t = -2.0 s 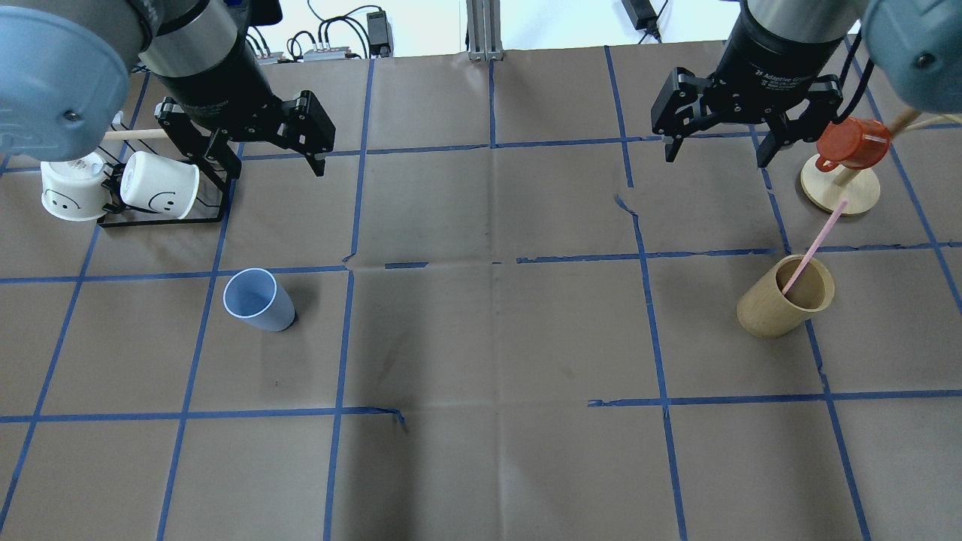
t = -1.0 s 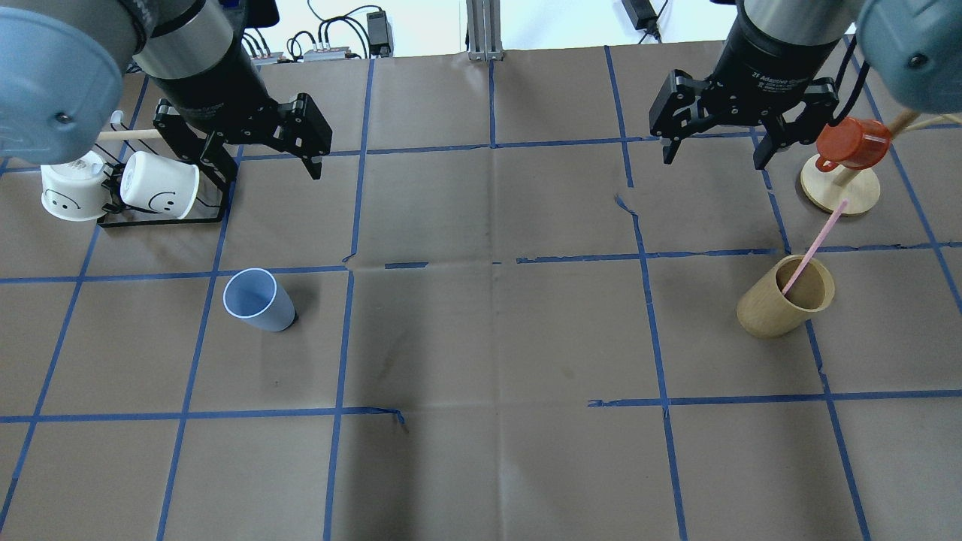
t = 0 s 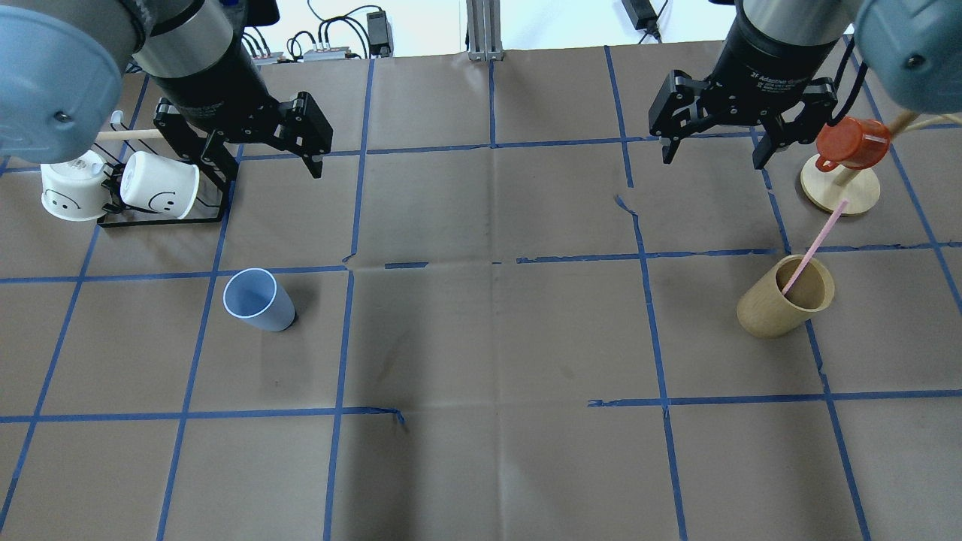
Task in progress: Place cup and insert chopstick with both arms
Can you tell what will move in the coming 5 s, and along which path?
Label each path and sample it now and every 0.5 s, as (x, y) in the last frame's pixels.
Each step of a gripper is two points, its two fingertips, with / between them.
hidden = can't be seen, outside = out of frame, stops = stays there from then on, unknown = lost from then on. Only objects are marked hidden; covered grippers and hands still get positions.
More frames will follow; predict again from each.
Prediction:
robot's left gripper: (238, 174)/(315, 171) (237, 174)/(315, 171) (234, 174)/(311, 171) (215, 180)/(290, 177) (149, 207)/(220, 206) (139, 236)/(206, 234) (140, 254)/(206, 252) (150, 279)/(213, 275) (170, 292)/(229, 287) (190, 303)/(245, 299) (210, 309)/(251, 306)

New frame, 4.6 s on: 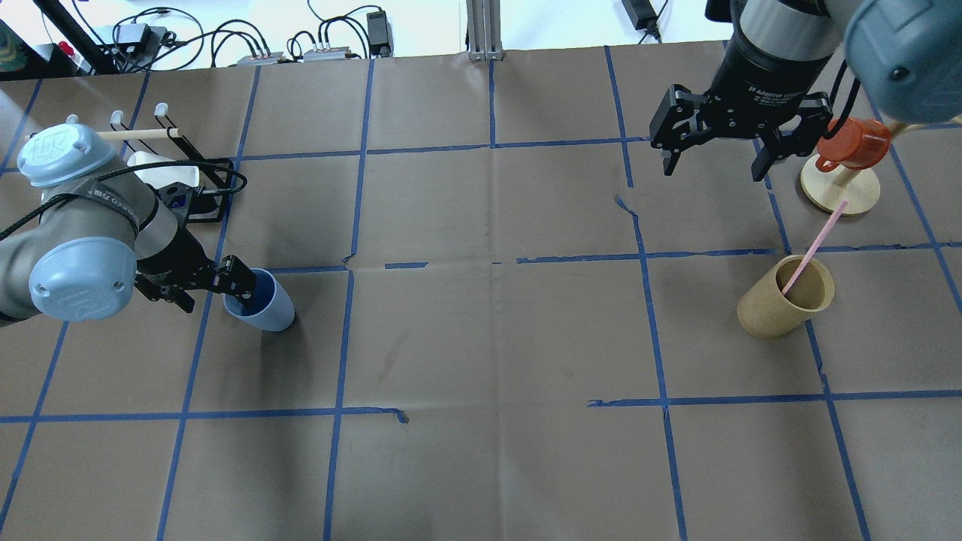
light blue cup: (258, 299) (258, 299) (258, 298) (306, 266) (387, 241) (470, 236) (481, 241) stops
robot's left gripper: (194, 307)/(249, 302) (213, 309)/(251, 306) (232, 303)/(239, 302) (277, 271)/(280, 271) (366, 244)/(369, 243) (445, 243)/(448, 242) (456, 252)/(465, 247) (422, 226)/(467, 208) (344, 172)/(412, 159) (277, 145)/(352, 134) (248, 175)/(325, 167)
robot's right gripper: (670, 168)/(751, 174) (670, 172)/(751, 178) (670, 172)/(750, 178) (668, 176)/(748, 183) (665, 180)/(744, 187) (665, 183)/(744, 189) (667, 183)/(745, 188) (699, 180)/(775, 183) (796, 180)/(868, 188) (825, 198)/(891, 211) (812, 211)/(876, 227)

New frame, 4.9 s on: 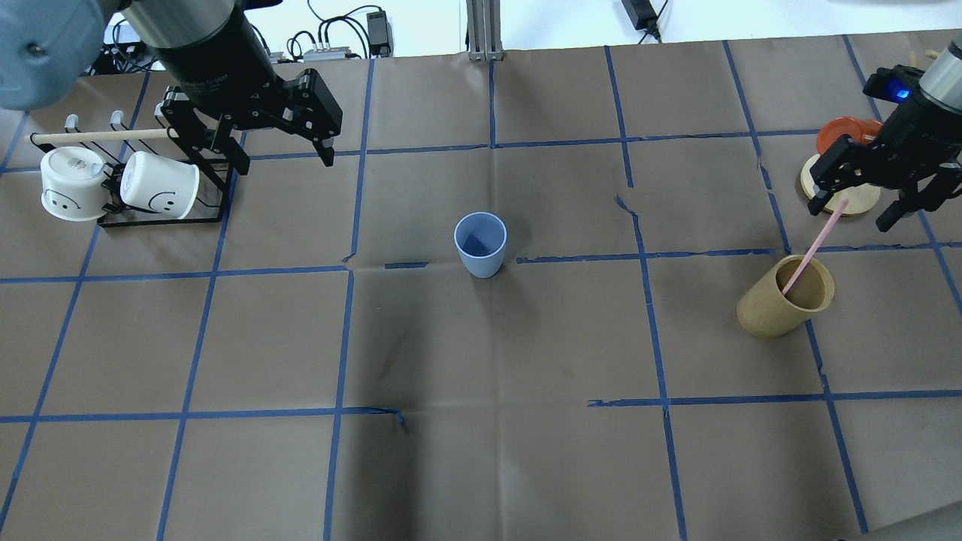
pink chopstick: (806, 258) (806, 258) (806, 258) (804, 258) (802, 238) (761, 182) (654, 124) (537, 123) (515, 155) (501, 174) (499, 194)
robot's left gripper: (251, 168)/(328, 159) (238, 198)/(315, 192) (238, 187)/(314, 181) stops
robot's right gripper: (815, 211)/(879, 226) (803, 214)/(862, 230) (808, 223)/(848, 234) (826, 226)/(832, 228) (843, 204)/(849, 206) (794, 125)/(802, 127) (676, 71)/(684, 73) (536, 95)/(544, 97) (518, 138)/(524, 141) (508, 147)/(514, 149) (499, 151)/(516, 159)

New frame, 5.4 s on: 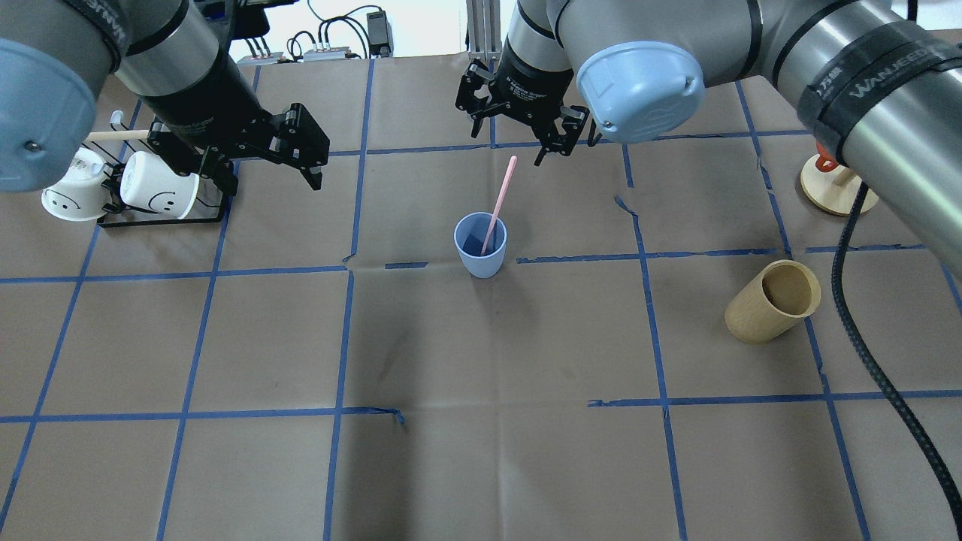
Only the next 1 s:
robot's right gripper: (482, 132)/(535, 157) (533, 109)/(601, 133) (632, 156)/(712, 167)

